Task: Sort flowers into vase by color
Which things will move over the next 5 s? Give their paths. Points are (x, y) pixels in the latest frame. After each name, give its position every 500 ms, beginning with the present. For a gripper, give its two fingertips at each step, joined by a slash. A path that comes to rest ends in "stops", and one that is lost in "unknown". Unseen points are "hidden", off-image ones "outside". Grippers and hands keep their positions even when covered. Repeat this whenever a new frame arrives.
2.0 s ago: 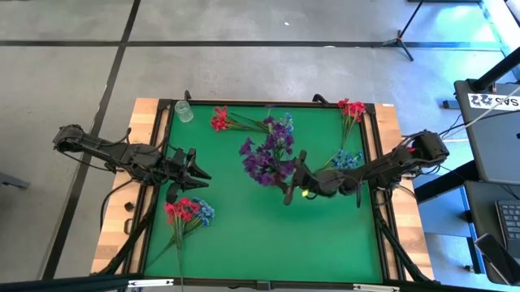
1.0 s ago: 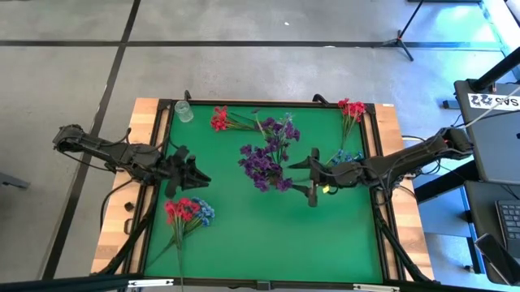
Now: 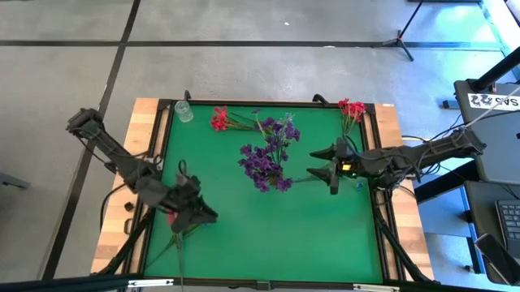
red flower bunch: (180, 221) (180, 221) (180, 221) (180, 221) (181, 221) (185, 208) (191, 182) (197, 156) (177, 100) (162, 66) (158, 54)
robot's left gripper: (217, 218)/(215, 222) (185, 262)/(188, 264) (172, 255)/(178, 256) (172, 238)/(179, 238) (176, 235)/(183, 235) (180, 235)/(182, 235) (194, 228)/(195, 229) (205, 168)/(206, 168) (187, 106)/(187, 106) (165, 73)/(166, 72) (164, 62)/(164, 62)
robot's right gripper: (307, 169)/(310, 155) (309, 176)/(312, 163) (311, 177)/(315, 163) (313, 179)/(316, 165) (312, 179)/(316, 166) (313, 182)/(316, 169) (313, 182)/(316, 169) (312, 181)/(316, 170) (312, 181)/(316, 171) (312, 174)/(317, 162) (312, 166)/(318, 155)

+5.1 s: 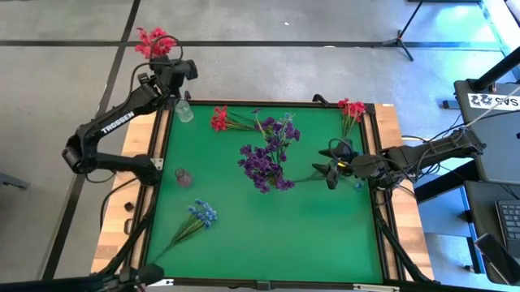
red flower bunch: (158, 54) (156, 51) (158, 55) (162, 59) (167, 62) stops
robot's left gripper: (165, 62)/(166, 62) (163, 60)/(164, 59) (163, 66)/(164, 66) (170, 69)/(170, 69) (170, 71)/(174, 71) (173, 84)/(180, 84) (191, 105)/(197, 103) (208, 122)/(213, 117) (223, 124)/(226, 119) (230, 125)/(233, 120) (230, 127)/(233, 122)

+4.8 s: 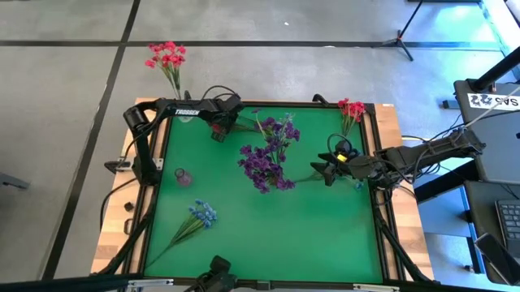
red flower bunch: (230, 122) (230, 123) (210, 101) (190, 78) (159, 62) (153, 65) (144, 62) (149, 62) (155, 64) (159, 68) (158, 68)
robot's left gripper: (230, 127)/(233, 122) (232, 126)/(232, 125) (228, 106)/(228, 105) (207, 85)/(207, 85) (158, 66)/(158, 66) (156, 70)/(157, 70) (146, 60)/(147, 60) (151, 59)/(152, 59) (156, 63)/(157, 63) (157, 68)/(158, 69) (157, 68)/(158, 68)

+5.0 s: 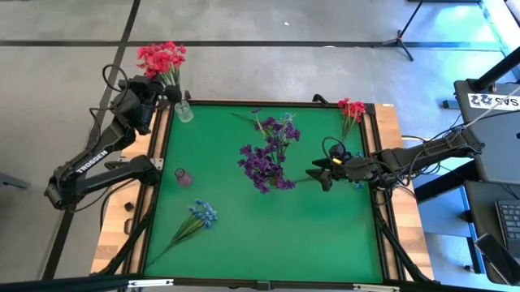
red flower bunch: (158, 68) (162, 71) (164, 79) (158, 80) (160, 81) stops
robot's left gripper: (157, 68)/(158, 68) (161, 72)/(162, 72) (163, 81)/(165, 81) (154, 84)/(163, 84) (158, 99)/(167, 99) (160, 102)/(168, 101) (154, 98)/(163, 97) (145, 92)/(154, 90) (149, 85)/(154, 87) (161, 85)/(162, 89) (186, 98)/(185, 101)
robot's right gripper: (306, 171)/(312, 163) (306, 171)/(312, 164) (305, 171)/(312, 164) (305, 172)/(312, 165) (306, 171)/(312, 164) (306, 171)/(312, 164) (306, 171)/(312, 164) (306, 172)/(313, 163) (309, 164)/(315, 154) (319, 139)/(328, 131) (331, 126)/(343, 124)

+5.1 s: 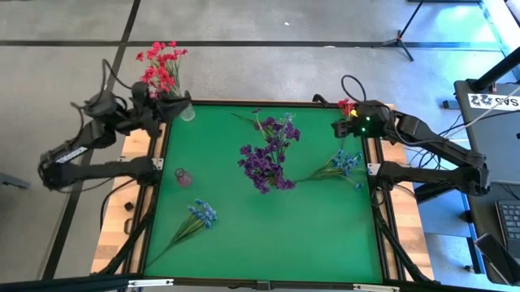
red flower bunch: (349, 118) (349, 118) (349, 118) (349, 118) (349, 106) (335, 75) (318, 41) (275, 62) (242, 73) (233, 80) (231, 82)
robot's left gripper: (192, 101)/(191, 104) (213, 114)/(213, 117) (214, 124)/(213, 128) (214, 123)/(213, 127) (205, 117)/(205, 121) (202, 111)/(202, 115) (215, 107)/(214, 114) (237, 109)/(235, 119) (241, 113)/(239, 125) (249, 112)/(248, 124) (250, 115)/(250, 123)
robot's right gripper: (332, 125)/(344, 124) (347, 117)/(359, 120) (348, 126)/(354, 129) (341, 135)/(347, 138) (341, 125)/(342, 126) (341, 77)/(341, 77) (315, 68)/(315, 68) (279, 92)/(279, 92) (248, 102)/(248, 102) (240, 104)/(240, 104) (237, 105)/(237, 105)

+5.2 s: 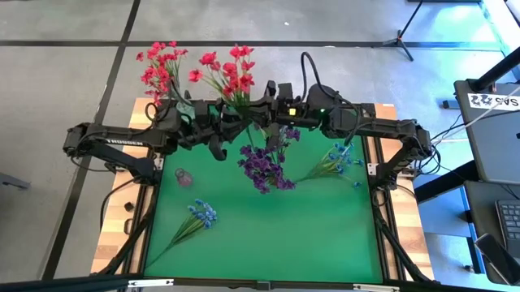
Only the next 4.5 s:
red flower bunch: (231, 82) (230, 80) (218, 74) (205, 67) (194, 63) (188, 64) (183, 60) (193, 62) stops
robot's left gripper: (251, 116)/(251, 121) (249, 113)/(249, 114) (210, 81)/(211, 81) (197, 76)/(197, 76) (194, 80)/(194, 80) (192, 78)/(192, 78) (187, 73)/(187, 73) stops
robot's right gripper: (237, 106)/(237, 106) (237, 110)/(237, 104) (256, 94)/(259, 79) (267, 95)/(271, 79) (270, 92)/(277, 77) (287, 121)/(293, 106) (284, 143)/(289, 131) (286, 144)/(292, 133) stops

